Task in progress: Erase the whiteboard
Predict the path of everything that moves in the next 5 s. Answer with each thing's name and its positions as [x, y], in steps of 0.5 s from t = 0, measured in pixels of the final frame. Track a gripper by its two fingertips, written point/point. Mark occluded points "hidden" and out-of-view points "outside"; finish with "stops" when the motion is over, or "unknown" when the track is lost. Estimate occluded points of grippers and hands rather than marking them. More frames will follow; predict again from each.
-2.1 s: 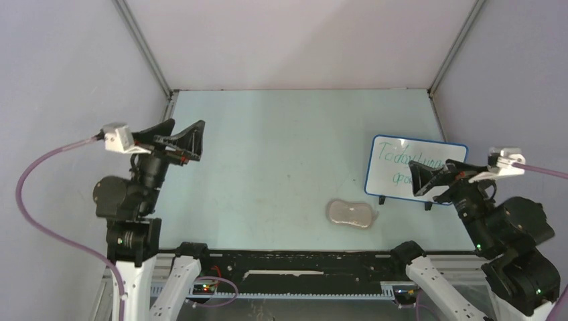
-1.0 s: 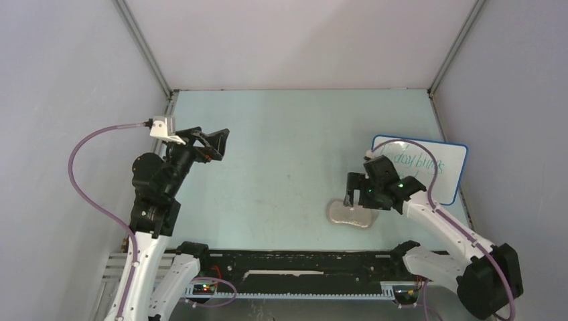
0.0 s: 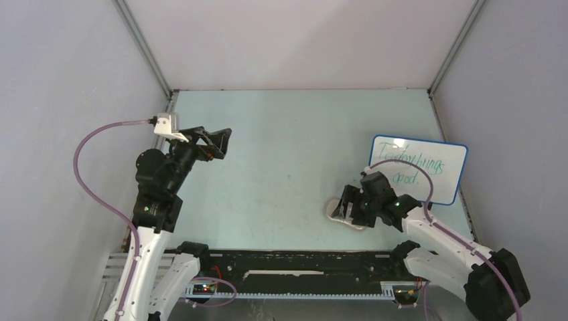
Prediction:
grey sponge eraser: [348, 214] [348, 214] [347, 214] [326, 214] [325, 214] [323, 214] [319, 211] [324, 207] [354, 197] [399, 182] [393, 174]
robot's left gripper: [205, 127]/[229, 128] [205, 127]/[229, 128] [205, 127]/[229, 128] [206, 127]/[229, 128] [207, 127]/[230, 128] [207, 127]/[231, 128] [208, 127]/[231, 128] [208, 127]/[232, 128] [222, 121]/[245, 123] [256, 109]/[278, 114] [266, 117]/[286, 121]
robot's right gripper: [333, 215]/[351, 222] [339, 205]/[361, 209] [350, 203]/[372, 210] [325, 223]/[346, 224] [325, 215]/[349, 211] [308, 215]/[328, 209] [307, 215]/[319, 211] [315, 211]/[315, 211] [346, 186]/[346, 186] [409, 175]/[409, 175] [396, 163]/[396, 163]

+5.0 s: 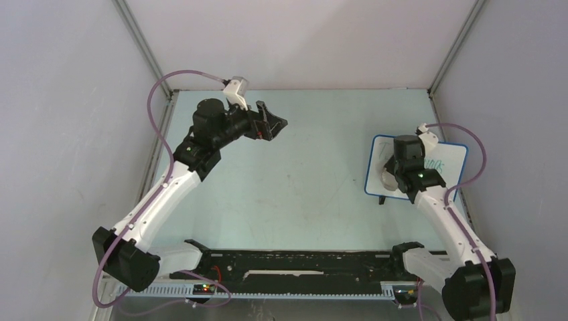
grey sponge eraser: [392, 173] [398, 179] [405, 194] [393, 176] [407, 183] [391, 175] [411, 187] [398, 182] stops
robot's right gripper: [394, 163]/[395, 163] [407, 176]/[407, 176] [410, 186]/[410, 186] [393, 161]/[393, 161] [416, 176]/[416, 176] [390, 160]/[390, 161] [416, 175]/[416, 175] [380, 168]/[381, 168] [411, 174]/[411, 174] [381, 169]/[381, 169] [410, 174]/[410, 174]

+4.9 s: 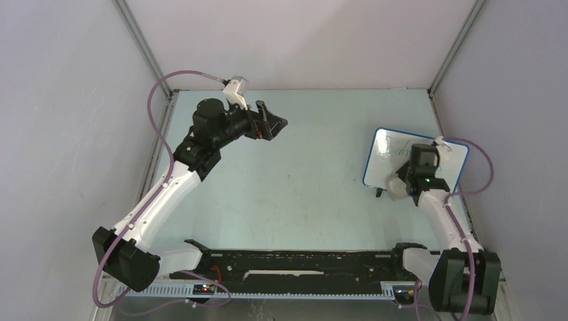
grey sponge eraser: [401, 182] [388, 184] [392, 183] [384, 182] [385, 182] [386, 183] [392, 188] [384, 185] [406, 188] [410, 157] [409, 170]
robot's right gripper: [404, 171]/[404, 171] [389, 171]/[389, 172] [404, 173]/[404, 173] [386, 172]/[386, 172] [407, 177]/[407, 177] [380, 169]/[380, 169] [398, 179]/[398, 179] [378, 171]/[378, 171] [412, 175]/[412, 175] [416, 142]/[416, 142] [409, 164]/[409, 164]

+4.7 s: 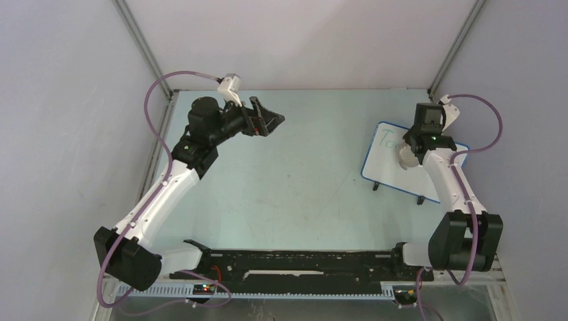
grey sponge eraser: [411, 153] [406, 185] [411, 159] [412, 160] [412, 163] [418, 158] [419, 159] [420, 159] [422, 167] [428, 165] [428, 161]
robot's right gripper: [415, 138]/[415, 139] [409, 173]/[409, 173] [418, 133]/[418, 133] [413, 163]/[413, 163] [417, 152]/[417, 152] [422, 143]/[422, 143] [416, 170]/[417, 170] [429, 133]/[429, 133] [423, 163]/[423, 163] [439, 149]/[439, 149] [434, 142]/[434, 142]

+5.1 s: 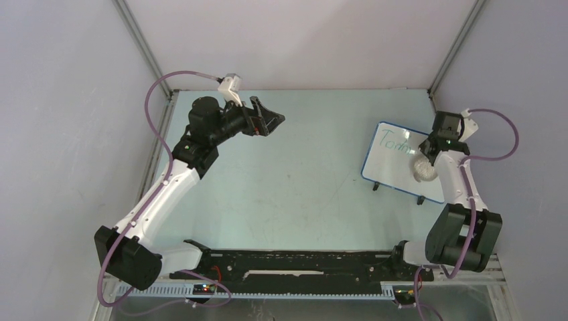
grey sponge eraser: [427, 164] [425, 183] [432, 165] [431, 171] [431, 180] [435, 165] [427, 185] [446, 154] [439, 165] [433, 185] [447, 151]
robot's left gripper: [265, 114]/[283, 116] [268, 115]/[286, 118] [280, 124]/[297, 128] [294, 135]/[311, 141] [298, 138]/[314, 144] stops
robot's right gripper: [430, 152]/[430, 152] [431, 171]/[431, 171] [445, 147]/[445, 147] [432, 160]/[432, 160] [449, 173]/[449, 173] [437, 143]/[437, 143] [428, 173]/[428, 173] [458, 144]/[458, 144] [444, 150]/[444, 150] [434, 177]/[435, 177] [460, 135]/[460, 135]

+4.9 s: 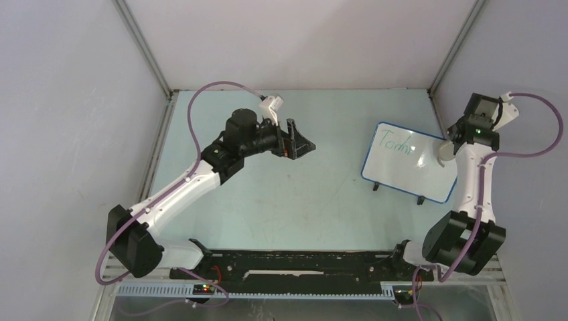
grey sponge eraser: [448, 150] [437, 157] [430, 183] [412, 156] [406, 149] [404, 171] [418, 169] [415, 147] [413, 161] [415, 168] [404, 142]
robot's right gripper: [460, 136]/[460, 136] [440, 144]/[440, 144] [429, 176]/[429, 176] [411, 141]/[411, 141] [407, 136]/[407, 136] [403, 154]/[403, 154] [416, 162]/[416, 162] [417, 123]/[417, 123] [408, 144]/[408, 144] [421, 159]/[421, 159] [403, 125]/[403, 125]

